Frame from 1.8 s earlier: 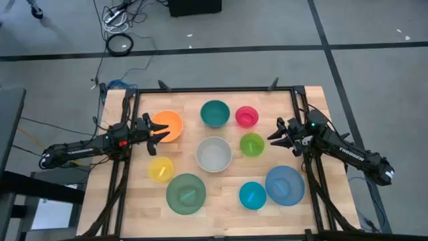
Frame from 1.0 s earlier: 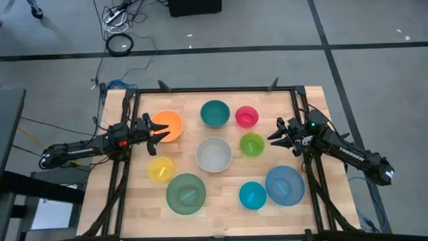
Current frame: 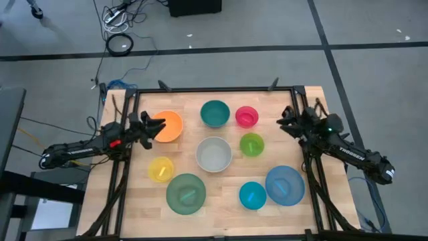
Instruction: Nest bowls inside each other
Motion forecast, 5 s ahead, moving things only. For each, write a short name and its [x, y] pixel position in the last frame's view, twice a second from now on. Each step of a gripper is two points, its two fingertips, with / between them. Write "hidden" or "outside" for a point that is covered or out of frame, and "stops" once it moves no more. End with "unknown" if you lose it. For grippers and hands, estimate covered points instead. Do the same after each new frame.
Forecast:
large translucent blue bowl: [285, 185] [285, 185] [285, 185] [285, 185] [285, 185] [285, 185] [285, 185] [285, 185] [285, 185] [287, 180] [267, 172]
small cyan bowl: [253, 195] [253, 195] [253, 195] [253, 195] [253, 195] [253, 195] [253, 195] [253, 195] [253, 195] [245, 197] [239, 198]
robot's left gripper: [165, 120]/[166, 125] [158, 114]/[158, 119] [159, 115]/[158, 119] [169, 128]/[171, 134] [175, 151]/[175, 157] [174, 150]/[175, 156] [172, 149]/[173, 156] stops
robot's right gripper: [281, 126]/[278, 121] [317, 134]/[313, 127] [302, 128]/[299, 122] [281, 131]/[281, 128] [294, 149]/[295, 147] [285, 158]/[285, 154] [284, 169]/[284, 165] [281, 171]/[282, 166] [278, 172]/[279, 165] [280, 168]/[280, 167] [277, 144]/[277, 144]

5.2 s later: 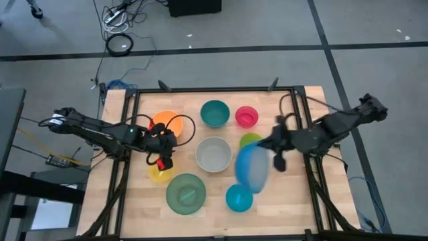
large translucent blue bowl: [252, 168] [209, 182] [197, 185] [196, 189] stops
large translucent green bowl: [186, 194] [186, 194] [186, 194] [189, 193] [194, 190] stops
robot's left gripper: [173, 144]/[175, 150] [170, 114]/[172, 122] [162, 105]/[165, 114] [162, 104]/[165, 113] [162, 105]/[164, 114] [157, 126]/[159, 133] [174, 165]/[176, 172] [174, 181]/[175, 189] [175, 183]/[176, 191] [168, 137]/[171, 144] [163, 129]/[168, 136]
robot's right gripper: [255, 145]/[255, 145] [209, 160]/[209, 160] [196, 164]/[196, 164] [194, 168]/[194, 164] [194, 168]/[194, 163] [218, 152]/[218, 147] [227, 149]/[227, 144] [235, 144]/[236, 139] [236, 146]/[236, 141] [231, 140]/[233, 135] [227, 147]/[230, 142]

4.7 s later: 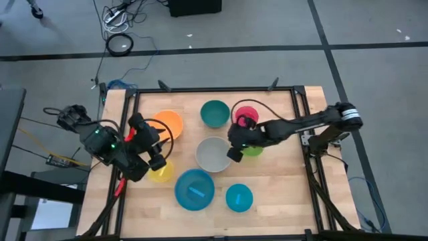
grey bowl: [214, 155] [215, 154] [215, 154] [212, 160] [207, 172] [202, 181] [199, 185] stops
robot's left gripper: [165, 130]/[169, 137] [163, 129]/[167, 135] [161, 128]/[166, 134] [161, 128]/[165, 134] [161, 124]/[166, 130] [157, 118]/[163, 124] [155, 120]/[160, 127] [160, 131]/[161, 138] [160, 137]/[159, 143] [161, 136]/[160, 143] [165, 138]/[164, 144]
robot's right gripper: [229, 140]/[231, 136] [226, 146]/[230, 141] [224, 147]/[227, 142] [224, 137]/[224, 137] [217, 146]/[217, 146] [203, 162]/[203, 161] [204, 167]/[204, 162] [237, 143]/[238, 135] [242, 145]/[243, 138] stops

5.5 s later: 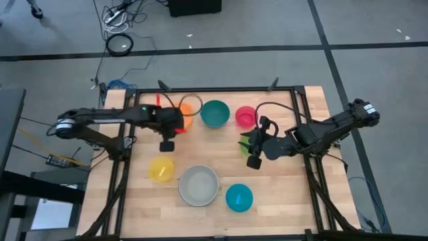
orange bowl: [176, 118] [187, 152] [197, 181] [198, 184] stops
robot's left gripper: [177, 134]/[177, 134] [184, 183]/[184, 183] [191, 191]/[190, 197] [189, 194]/[188, 200] [192, 203]/[190, 209] [189, 196]/[188, 202] [187, 211]/[186, 216] [190, 206]/[187, 211] [179, 130]/[182, 136] [173, 126]/[176, 131] [173, 126]/[176, 131]
robot's right gripper: [239, 142]/[241, 135] [239, 129]/[241, 124] [238, 133]/[240, 127] [235, 125]/[237, 120] [233, 125]/[235, 119] [233, 125]/[235, 119] [233, 125]/[235, 120] [232, 122]/[234, 117] [215, 123]/[217, 118] [209, 127]/[211, 123] [211, 127]/[212, 124]

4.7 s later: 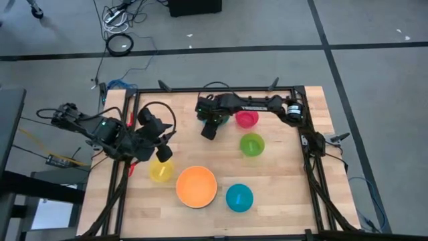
dark teal bowl: [215, 114] [215, 114] [201, 144] [198, 177] [197, 188] stops
small yellow bowl: [161, 169] [161, 169] [161, 169] [161, 169] [161, 169] [161, 169] [161, 169] [161, 170] [162, 171] [174, 176] [187, 182]
robot's left gripper: [173, 126]/[176, 131] [172, 126]/[176, 131] [162, 132]/[165, 137] [159, 146]/[161, 152] [158, 150]/[160, 155] [157, 171]/[158, 177] [156, 179]/[156, 184] [157, 180]/[157, 185] [165, 180]/[165, 180] [188, 190]/[188, 190] [194, 194]/[194, 196]
robot's right gripper: [209, 128]/[211, 125] [212, 125]/[212, 125] [205, 160]/[205, 160] [203, 194]/[203, 194] [207, 200]/[205, 195] [219, 176]/[219, 169] [249, 152]/[251, 145] [250, 155]/[251, 148] [251, 147]/[253, 141] [254, 136]/[257, 132] [256, 138]/[258, 134]

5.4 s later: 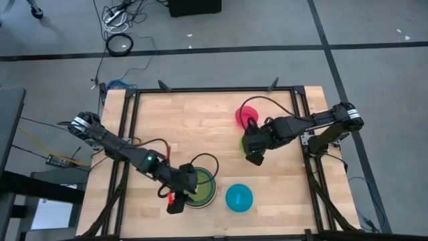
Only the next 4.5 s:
small lime green bowl: [252, 145] [252, 145] [252, 145] [238, 150] [213, 164] [205, 178] [197, 187] stops
robot's left gripper: [195, 194]/[194, 202] [192, 164]/[192, 172] [185, 152]/[187, 161] [175, 146]/[178, 154] [176, 146]/[178, 154] [177, 146]/[179, 154] [177, 147]/[179, 154] [178, 147]/[180, 155] [178, 146]/[180, 154] [197, 165]/[197, 173]
robot's right gripper: [254, 145]/[257, 139] [246, 155]/[249, 150] [244, 155]/[247, 151] [233, 154]/[233, 154] [217, 185]/[217, 185] [212, 186]/[211, 184] [218, 187]/[216, 183] [208, 178]/[207, 174] [207, 187]/[206, 183] [244, 159]/[244, 155]

